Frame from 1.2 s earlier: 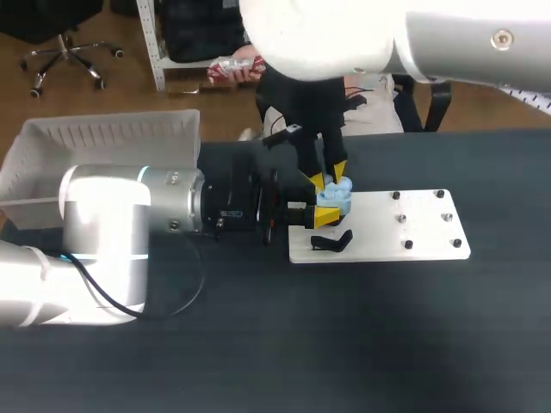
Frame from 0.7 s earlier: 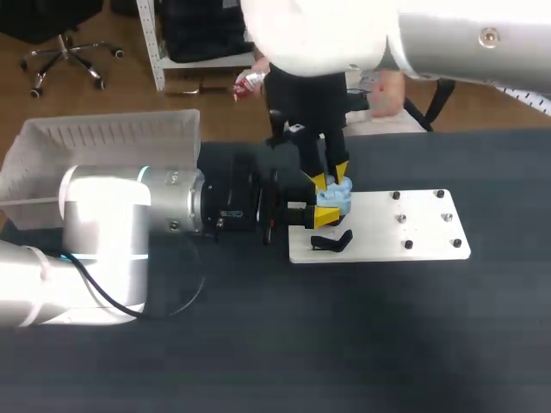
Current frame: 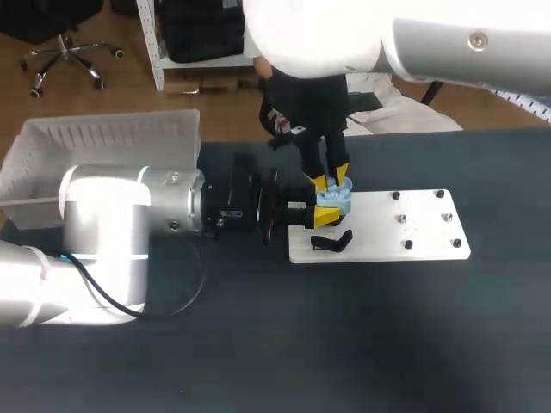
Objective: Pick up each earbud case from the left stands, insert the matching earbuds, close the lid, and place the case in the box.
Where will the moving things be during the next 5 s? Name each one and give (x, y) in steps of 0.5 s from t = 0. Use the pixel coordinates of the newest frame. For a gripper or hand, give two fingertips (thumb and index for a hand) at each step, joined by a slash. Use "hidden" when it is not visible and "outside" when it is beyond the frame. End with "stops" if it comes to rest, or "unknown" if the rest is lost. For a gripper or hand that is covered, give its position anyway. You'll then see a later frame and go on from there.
red and silver snack packet: (284, 122) (279, 118) (267, 100) (259, 73) (247, 53) (248, 47) (250, 51) (264, 61) (286, 73) (294, 90) (272, 93)
hand on the left: outside outside (256, 88)/(259, 112) (248, 64)/(250, 88) (239, 44)/(236, 68) (240, 36)/(237, 62) (241, 40)/(238, 68) (252, 53)/(253, 80) (269, 69)/(275, 94) (275, 83)/(285, 109) (254, 86)/(260, 112)
robot's right gripper: (329, 190)/(338, 185) (328, 191)/(337, 187) (327, 193)/(336, 189) (327, 194)/(336, 190) (327, 197)/(336, 192) (316, 194)/(344, 181) (330, 153)/(390, 146) (347, 150)/(405, 154) (344, 171)/(400, 174) (342, 175)/(398, 179) (349, 168)/(405, 172)

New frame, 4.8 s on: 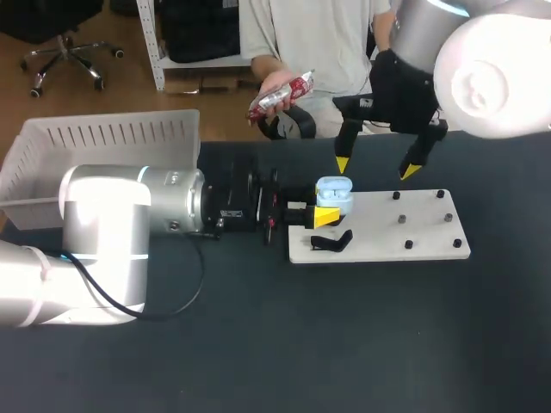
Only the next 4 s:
light blue earbud case: (334, 197) (334, 197) (334, 197) (334, 198) (334, 201) (316, 190) (244, 152) (162, 117) (142, 113)
red and silver snack packet: (281, 96) (258, 89) (251, 75) (248, 70) (241, 66) (234, 48) (226, 38) (208, 60) (182, 85)
hand on the left: (261, 89)/(269, 116) (244, 82)/(246, 106) (238, 69)/(238, 92) (236, 62)/(235, 87) (229, 58)/(229, 84) (226, 40)/(221, 63) (222, 28)/(211, 47) (202, 50)/(197, 68) (176, 76)/(177, 93)
hand on the right: outside outside outside outside outside (359, 122)/(367, 129) (318, 117)/(323, 127) (297, 110)/(301, 120) outside
robot's left gripper: (338, 199)/(338, 210) (338, 199)/(338, 210) (338, 199)/(338, 210) (338, 199)/(338, 211) (338, 199)/(338, 210) (338, 199)/(338, 210) (249, 149)/(252, 159) (145, 117)/(152, 123) (141, 114)/(155, 122)
robot's right gripper: (347, 170)/(403, 176) (347, 162)/(403, 164) (343, 175)/(397, 177) (339, 186)/(393, 188) (337, 188)/(392, 191) (365, 138)/(427, 141) (414, 150)/(477, 162) stops

